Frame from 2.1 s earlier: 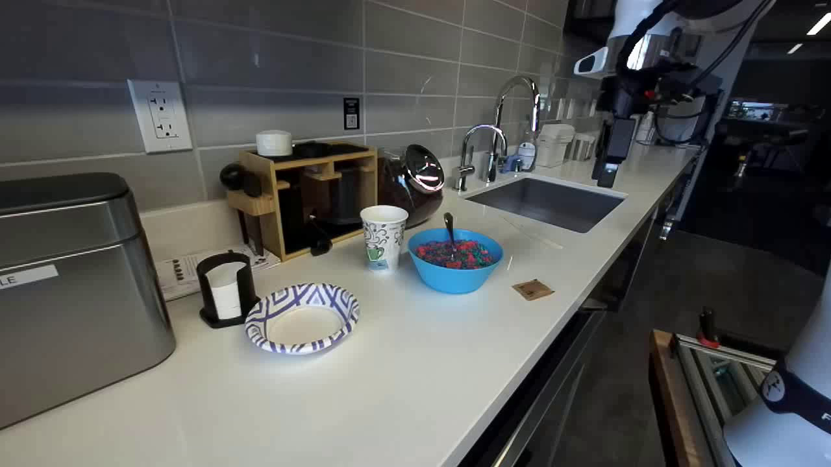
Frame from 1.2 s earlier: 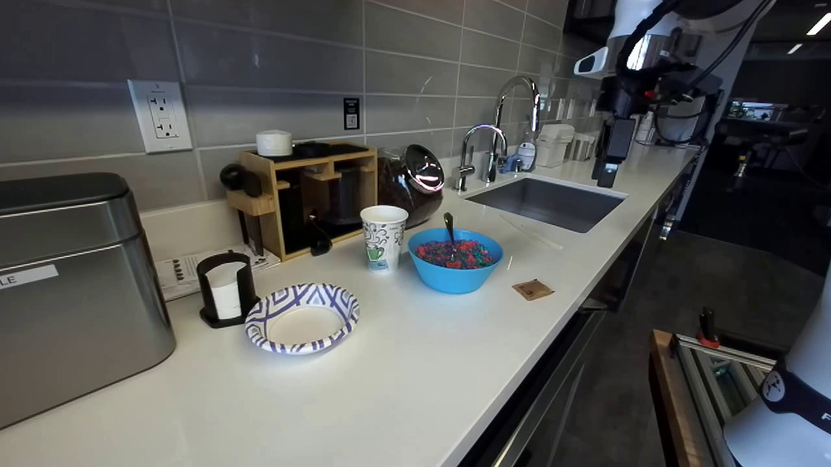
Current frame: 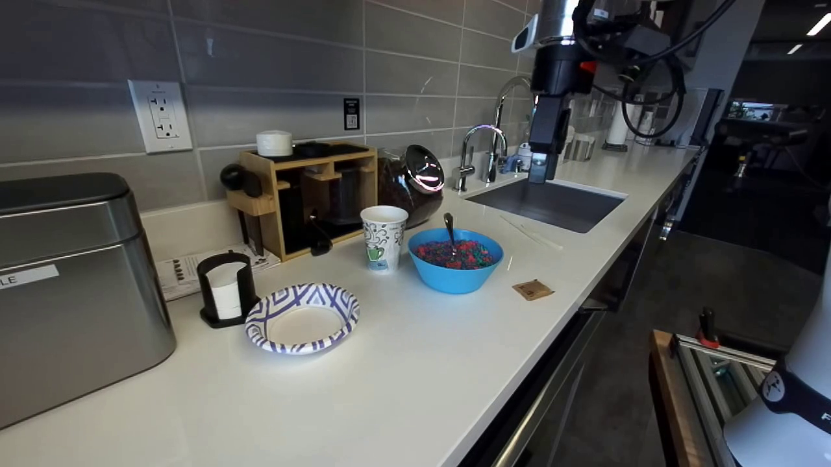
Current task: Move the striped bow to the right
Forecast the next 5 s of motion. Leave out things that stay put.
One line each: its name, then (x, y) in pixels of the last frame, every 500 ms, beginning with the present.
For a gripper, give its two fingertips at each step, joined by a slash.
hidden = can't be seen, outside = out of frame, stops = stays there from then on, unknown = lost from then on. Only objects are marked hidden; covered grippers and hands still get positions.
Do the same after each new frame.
blue-striped white paper bowl: (303, 319) (303, 319) (303, 319) (303, 319) (303, 319) (303, 319) (303, 319) (297, 321) (286, 324) (274, 323) (291, 305)
gripper: (545, 179)/(537, 185) (506, 199)/(479, 206) (493, 200)/(461, 203) (435, 233)/(386, 232) (398, 273)/(343, 274) (380, 298)/(324, 299) (369, 315)/(324, 315) (356, 318)/(326, 318) (339, 320)/(322, 320) (324, 318)/(323, 318) (322, 308)/(320, 308)

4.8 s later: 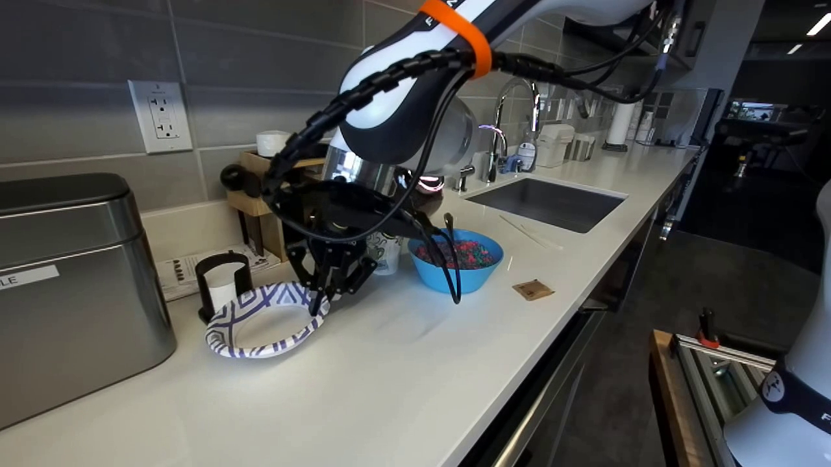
blue-striped white paper bowl: (267, 320) (326, 282) (384, 245) (431, 215) (432, 210) (475, 197) (503, 196) (503, 200) (493, 205) (486, 202) (470, 201)
gripper: (318, 313)/(317, 313) (351, 286)/(350, 286) (421, 241)/(419, 241) (473, 225)/(472, 225) (472, 221)/(470, 221) (504, 207)/(502, 206) (527, 206)/(526, 205) (519, 212)/(518, 212) (510, 217)/(509, 217) (499, 212)/(498, 212) (486, 214)/(485, 213)

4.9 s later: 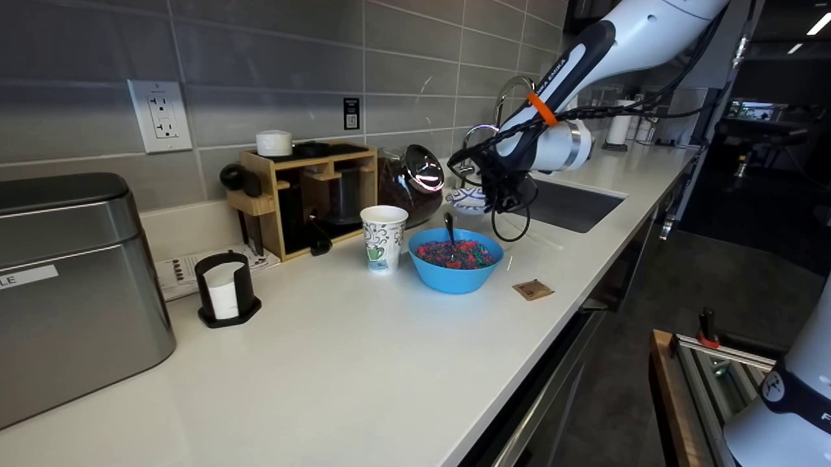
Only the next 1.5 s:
gripper: (486, 213)/(486, 212) (486, 219)/(483, 216) (494, 198)/(475, 182) (558, 179)/(518, 165)

